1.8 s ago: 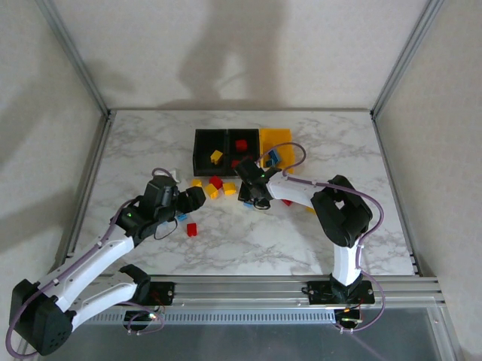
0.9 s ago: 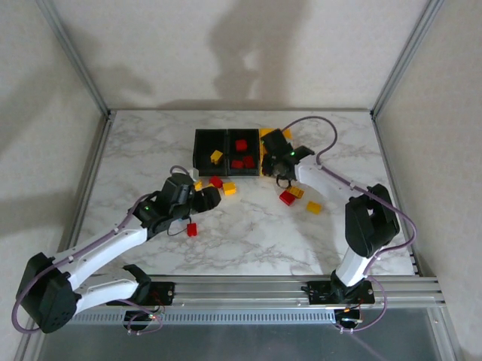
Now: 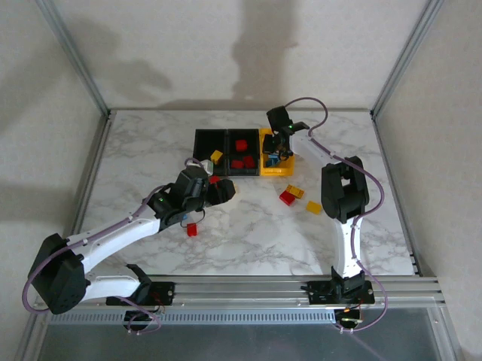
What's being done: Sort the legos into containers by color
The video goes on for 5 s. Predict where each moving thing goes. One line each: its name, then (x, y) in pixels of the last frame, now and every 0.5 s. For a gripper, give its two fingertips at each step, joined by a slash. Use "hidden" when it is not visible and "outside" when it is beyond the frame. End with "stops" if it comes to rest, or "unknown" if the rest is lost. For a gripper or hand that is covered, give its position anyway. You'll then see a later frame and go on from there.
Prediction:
robot's left gripper: (217, 191)/(232, 187) (210, 191)/(226, 186) (189, 195)/(206, 188) (178, 199)/(195, 191) (171, 215)/(189, 207) (175, 216)/(184, 213) (183, 203)/(190, 201) (225, 182)/(232, 181) (262, 166)/(269, 165) (276, 158)/(282, 157) (272, 157)/(283, 155)
robot's right gripper: (268, 150)/(278, 151) (269, 146)/(282, 148) (264, 159)/(279, 160) (250, 190)/(263, 187) (234, 212)/(248, 206) (233, 215)/(246, 209) (235, 212)/(249, 206) (266, 195)/(282, 196) (291, 196)/(307, 201) (298, 199)/(313, 205) (298, 200)/(314, 206)

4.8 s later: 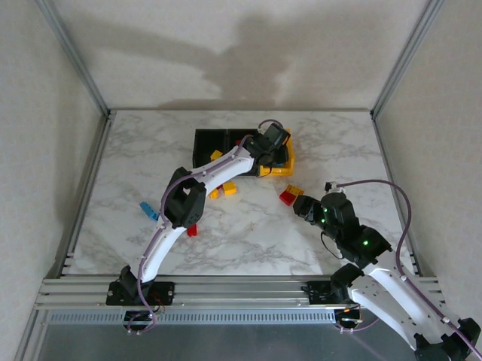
robot's left gripper: (272, 157)/(284, 155) (262, 154)/(275, 152) (225, 181)/(239, 179) (193, 210)/(210, 206) (182, 228)/(199, 223) (186, 228)/(195, 226) (194, 215)/(201, 213) (220, 189)/(227, 187) (242, 160)/(249, 159) (242, 151)/(249, 150) (238, 151)/(250, 149)
robot's right gripper: (299, 200)/(314, 206) (296, 200)/(312, 206) (286, 196)/(302, 201) (249, 210)/(263, 207) (239, 223)/(252, 217) (241, 221)/(254, 216) (246, 217)/(260, 212) (271, 201)/(286, 202) (273, 203)/(288, 204) (278, 203)/(294, 205) (278, 204)/(294, 206)

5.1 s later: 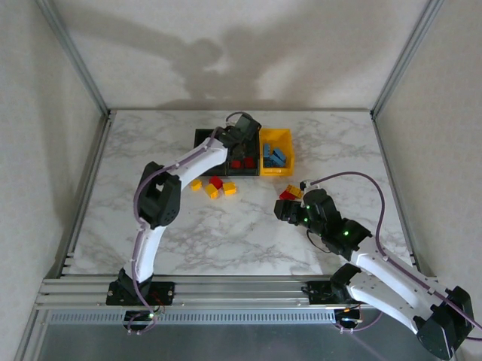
yellow lego brick: (212, 191) (212, 191) hidden hidden hidden hidden hidden hidden hidden (206, 163) (206, 163)
robot's left gripper: (237, 151)/(249, 149) (214, 167)/(229, 164) (204, 190)/(219, 186) (205, 192)/(219, 188) (206, 192)/(215, 189) (201, 185)/(208, 182) (203, 168)/(210, 165) (204, 153)/(211, 151) (202, 157)/(213, 155) (196, 159)/(208, 157) (185, 183)/(199, 180)
robot's right gripper: (278, 204)/(294, 206) (270, 203)/(286, 204) (259, 207)/(275, 206) (256, 208)/(272, 206) (258, 206)/(273, 204) (255, 207)/(271, 205) (247, 199)/(263, 197) (247, 199)/(262, 197) (247, 199)/(262, 197) (247, 199)/(263, 196) (232, 215)/(246, 208)

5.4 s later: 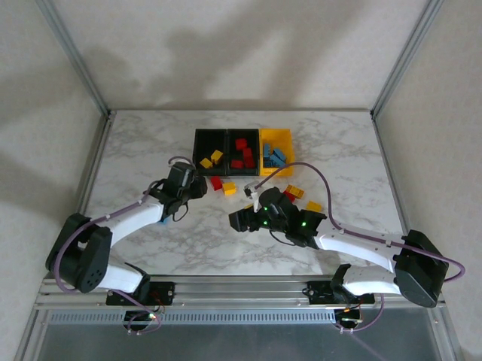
robot's left gripper: (187, 185)/(201, 183) (188, 186)/(204, 184) (191, 183)/(203, 181) (193, 181)/(200, 180) (189, 169)/(197, 168) (204, 146)/(211, 144) (203, 146)/(214, 144) (201, 145)/(214, 143) (206, 176)/(223, 171) (219, 189)/(237, 183) (224, 189)/(239, 185)
robot's right gripper: (230, 217)/(244, 210) (230, 216)/(244, 210) (231, 215)/(245, 208) (231, 214)/(245, 207) (230, 212)/(244, 205) (232, 209)/(246, 202) (233, 208)/(248, 202) (236, 207)/(251, 201) (250, 205)/(266, 201) (259, 213)/(276, 209) (260, 213)/(277, 210)

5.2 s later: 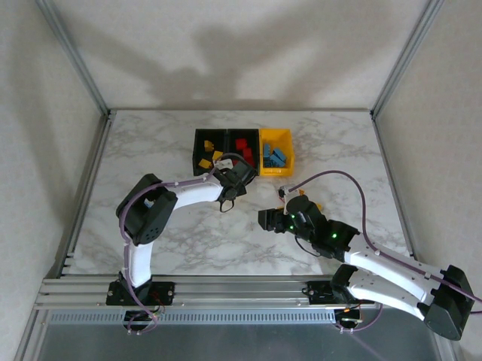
robot's left gripper: (225, 189)/(237, 186) (224, 187)/(234, 184) (216, 168)/(227, 165) (202, 148)/(212, 145) (208, 144)/(218, 140) (207, 142)/(220, 138) (181, 153)/(198, 146) (144, 191)/(161, 181) (137, 212)/(151, 201) (143, 212)/(148, 208) (156, 189)/(161, 186)
robot's right gripper: (261, 213)/(277, 210) (262, 211)/(278, 208) (257, 213)/(273, 209) (248, 208)/(264, 204) (246, 209)/(262, 205) (245, 206)/(261, 202) (244, 204)/(260, 200) (224, 213)/(239, 205) (220, 215)/(235, 207) (221, 215)/(236, 207) (234, 208)/(250, 201)

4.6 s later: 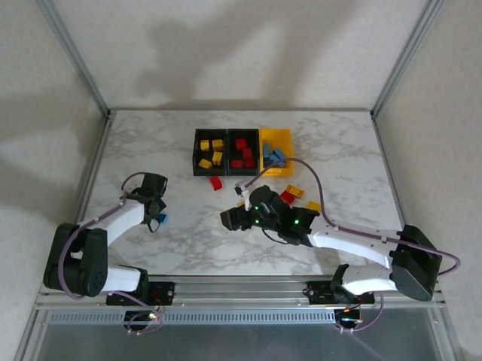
robot's left gripper: (144, 211)/(148, 208) (165, 182)/(170, 178) (233, 166)/(238, 164) (270, 154)/(275, 153) (272, 149)/(277, 148) (273, 145)/(284, 142) (260, 148)/(272, 146) (203, 180)/(218, 175) (169, 207)/(185, 196) (153, 222)/(170, 208) (156, 220)/(169, 209)
robot's right gripper: (222, 214)/(237, 207) (241, 204)/(256, 199) (273, 199)/(290, 200) (290, 198)/(307, 203) (295, 198)/(313, 203) (296, 198)/(313, 203) (287, 196)/(304, 199) (258, 205)/(274, 202) (233, 219)/(250, 211) (229, 219)/(245, 210) (230, 217)/(246, 209)

